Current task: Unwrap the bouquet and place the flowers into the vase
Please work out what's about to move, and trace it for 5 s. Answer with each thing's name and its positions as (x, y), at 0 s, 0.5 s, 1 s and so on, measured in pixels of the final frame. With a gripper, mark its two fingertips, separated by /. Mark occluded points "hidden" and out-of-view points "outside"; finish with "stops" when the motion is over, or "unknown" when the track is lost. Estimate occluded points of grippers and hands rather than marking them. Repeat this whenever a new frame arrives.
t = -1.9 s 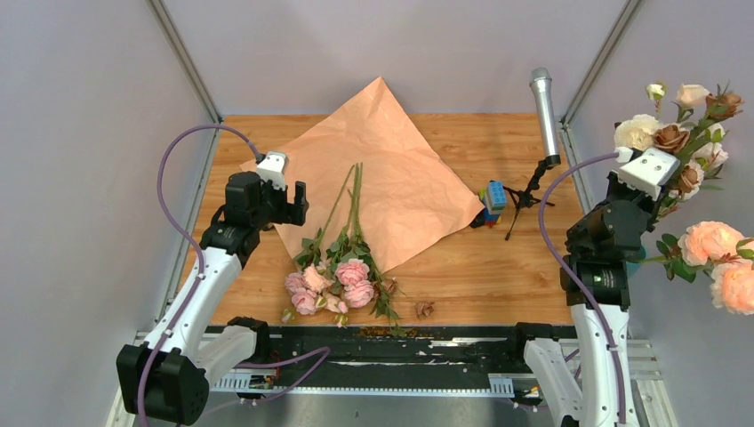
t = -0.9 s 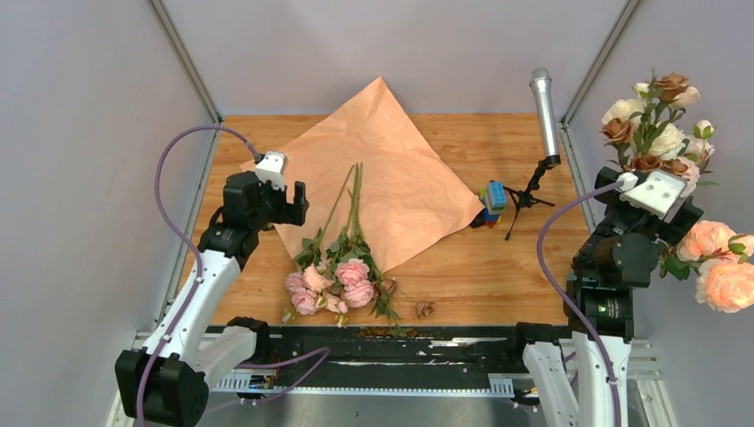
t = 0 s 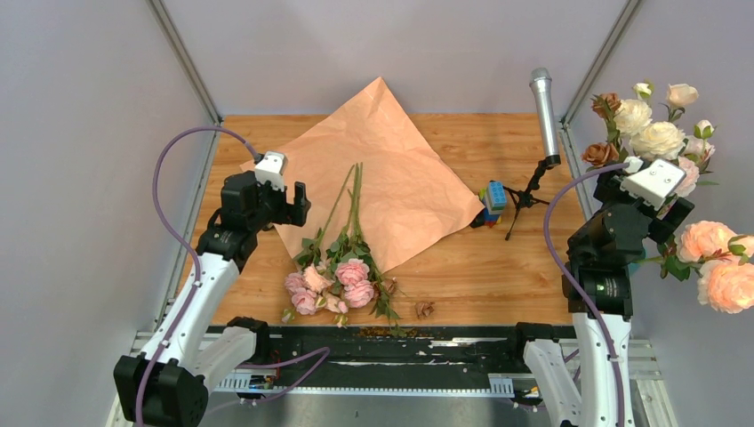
pink rose stem with bud: (316, 262) (316, 262) (316, 262) (316, 262) (316, 262) (316, 262) (316, 262) (311, 257) (301, 249) (297, 246) (313, 254)
robot's left gripper: (277, 195)/(309, 203) (282, 196)/(313, 204) (289, 198)/(320, 207) (293, 203)/(323, 209) (310, 219)/(335, 221) (321, 230)/(332, 230) (324, 232)/(330, 232) (328, 235)/(328, 235) (314, 219)/(314, 219) (284, 205)/(284, 205) (330, 211)/(330, 211)
robot's right gripper: (632, 176)/(676, 200) (608, 171)/(658, 193) (591, 183)/(645, 201) (553, 163)/(607, 159) (499, 147)/(537, 135) (451, 149)/(483, 132) (441, 152)/(471, 135) (442, 158)/(472, 141) (441, 166)/(471, 149) (425, 173)/(452, 151) (378, 230)/(387, 187)

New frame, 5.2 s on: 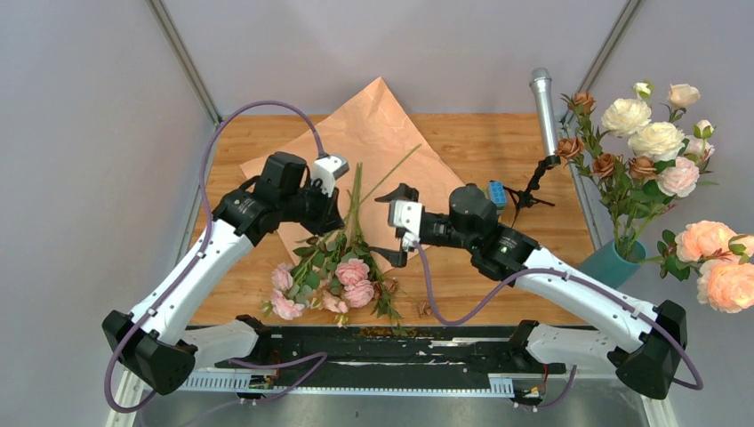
pink rose stem with bud: (319, 257) (325, 264) (315, 265) (312, 240) (327, 191) (337, 140) (326, 118) (327, 123) (338, 131) (364, 144) (392, 131)
robot's left gripper: (343, 225)/(343, 225) (360, 244)/(360, 244) (361, 247)/(361, 247) (339, 201)/(360, 220) (276, 161)/(316, 170) (311, 160)/(344, 168) (344, 166)/(361, 173) (353, 169)/(353, 169) (367, 185)/(367, 185) (383, 197)/(383, 197) (379, 196)/(394, 210)
robot's right gripper: (368, 247)/(373, 202) (364, 253)/(366, 216) (364, 242)/(364, 232) (368, 237)/(368, 236) (387, 208)/(388, 206) (365, 188)/(366, 187) (344, 186)/(345, 186) (340, 197)/(356, 177) (374, 172)/(401, 148) (354, 180)/(370, 158) (373, 170)/(374, 169)

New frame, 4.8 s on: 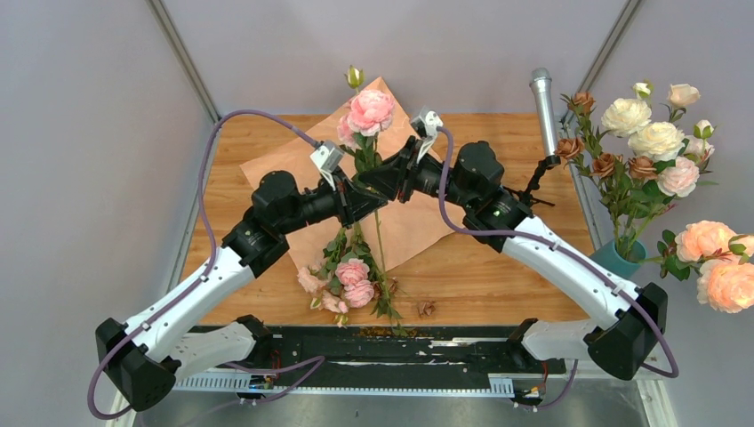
pink rose stem with bud: (369, 144) (419, 115) (569, 88) (578, 107) (588, 115) (616, 105) (647, 111) (654, 131) (657, 148) (650, 162) (647, 179)
robot's left gripper: (387, 199)/(387, 199) (361, 195)/(384, 209) (294, 177)/(324, 184) (274, 182)/(305, 186) (274, 183)/(305, 187) (275, 184)/(306, 186) (277, 187)/(307, 189) (274, 189)/(305, 191) (270, 190)/(302, 193) (271, 196)/(302, 200) (271, 200)/(302, 203)
robot's right gripper: (361, 174)/(363, 170) (423, 140)/(424, 139) (565, 121)/(567, 121) (583, 130)/(586, 129) (601, 147)/(604, 147) (621, 133)/(623, 133) (651, 139)/(654, 140) (668, 166)/(673, 168) (656, 169)/(689, 182) (638, 166)/(703, 190) (652, 170)/(671, 177)

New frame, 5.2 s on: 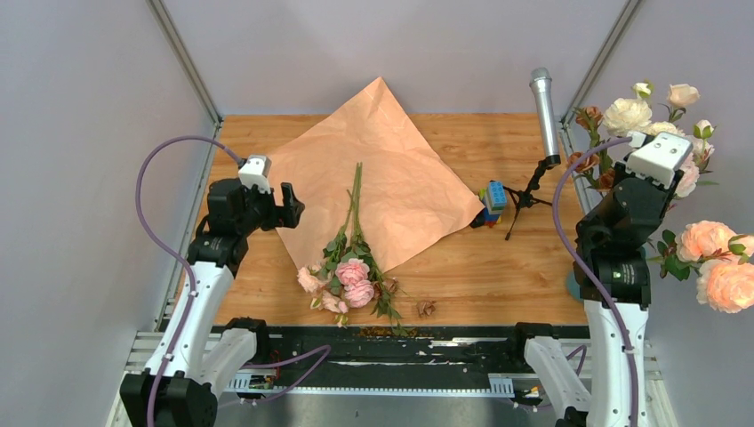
pink rose stem with bud: (646, 185) (649, 186) (655, 192) hidden hidden (654, 198) stops
robot's left gripper: (271, 202)/(302, 205) (274, 203)/(304, 207) (272, 200)/(303, 205) (280, 205)/(309, 208) (317, 231)/(343, 230) (330, 232)/(346, 231) (340, 221)/(349, 220) (345, 224)/(352, 223) (343, 224)/(351, 224) (338, 227)/(345, 227) (339, 227)/(344, 227)
robot's right gripper: (659, 178)/(672, 183) (647, 178)/(696, 203) (617, 168)/(680, 186) (597, 129)/(668, 129) (494, 119)/(530, 98) (399, 166)/(418, 152) (398, 170)/(417, 159) (398, 176)/(417, 164) (399, 180)/(418, 169) stops

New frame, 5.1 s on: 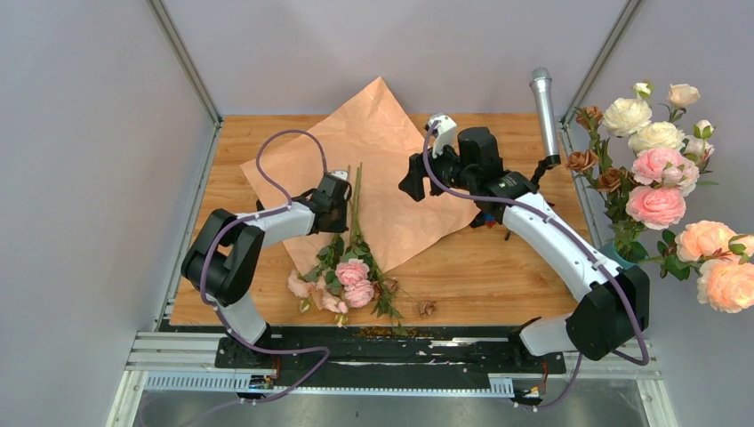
peach rose stem with bud: (323, 261) (318, 261) (303, 253) (319, 255) (329, 260) (328, 269) (321, 274) (306, 269) (352, 217) (404, 156) (493, 107)
robot's left gripper: (340, 227)/(342, 227) (331, 218)/(331, 218) (316, 209)/(316, 209) (331, 188)/(331, 188) (351, 215)/(351, 215) (354, 222)/(354, 222) (351, 232)/(351, 232) (347, 235)/(350, 234) (315, 192)/(342, 192) (248, 163)/(285, 158) (237, 188)/(275, 184)
robot's right gripper: (400, 185)/(420, 173) (401, 188)/(422, 176) (399, 189)/(419, 177) (381, 224)/(391, 195) (354, 255)/(359, 217) (343, 273)/(340, 240) (338, 257)/(336, 243) (333, 244)/(333, 243) (348, 234)/(349, 233) (409, 190)/(410, 189) (500, 144)/(501, 144)

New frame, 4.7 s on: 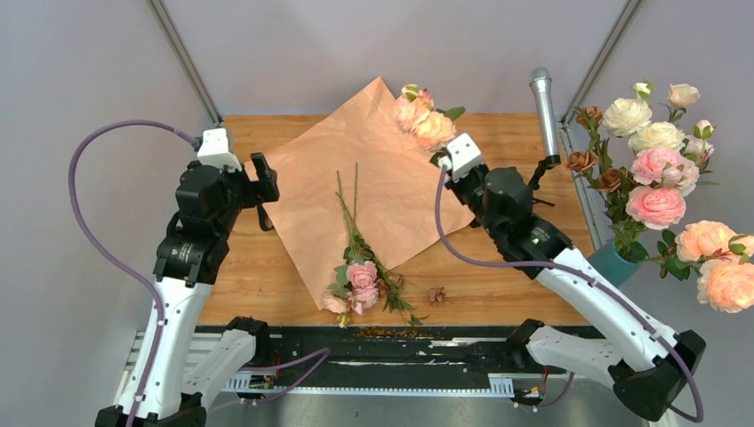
pink rose stem with bud: (654, 198) (654, 198) (657, 200) (665, 207) (662, 210) (662, 210) (667, 211) (673, 213) (668, 209) stops
peach rose stem with bud: (432, 129) (525, 95) (599, 70) (625, 73) (619, 94) (627, 113) (628, 126) (605, 130) (587, 130) (580, 129) (568, 136)
robot's left gripper: (235, 176)/(274, 171) (235, 191)/(273, 189) (233, 197)/(271, 196) (235, 196)/(273, 196) stops
robot's right gripper: (454, 164)/(455, 164) (553, 135)/(555, 135) (609, 130)/(611, 130) (635, 141)/(637, 141) (629, 159)/(631, 159) (632, 178)/(634, 179) (626, 182)/(650, 187) (608, 172)/(655, 181) (600, 158)/(641, 162) (630, 163)/(632, 163) (614, 164)/(644, 168)

